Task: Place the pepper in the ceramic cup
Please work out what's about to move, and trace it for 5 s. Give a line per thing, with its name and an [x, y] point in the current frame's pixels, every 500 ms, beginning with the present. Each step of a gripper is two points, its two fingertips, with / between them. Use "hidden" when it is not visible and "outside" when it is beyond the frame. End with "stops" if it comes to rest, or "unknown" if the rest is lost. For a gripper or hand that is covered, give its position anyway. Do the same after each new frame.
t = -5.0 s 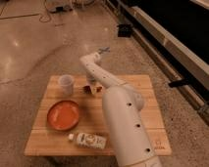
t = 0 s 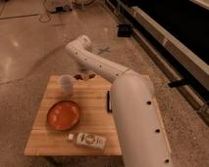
robot's right gripper: [83, 81]/[83, 75] [81, 85]/[80, 74] [81, 84]/[80, 77] [81, 83]/[80, 75] [80, 83]/[80, 76] [79, 84]/[79, 77] [79, 84]/[79, 76] [81, 83]/[81, 76] [81, 84]/[81, 76] [82, 85]/[82, 77] [82, 85]/[82, 78]

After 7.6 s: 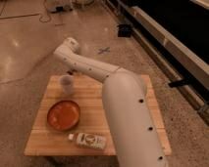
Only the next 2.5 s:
dark red pepper: [76, 72] [72, 74] [67, 75] [65, 76] [66, 77] [67, 80]
robot's right gripper: [76, 74]/[76, 73] [70, 73]/[70, 72] [67, 77]/[67, 76] [65, 82]/[63, 73] [66, 83]/[64, 73] [68, 83]/[66, 72]

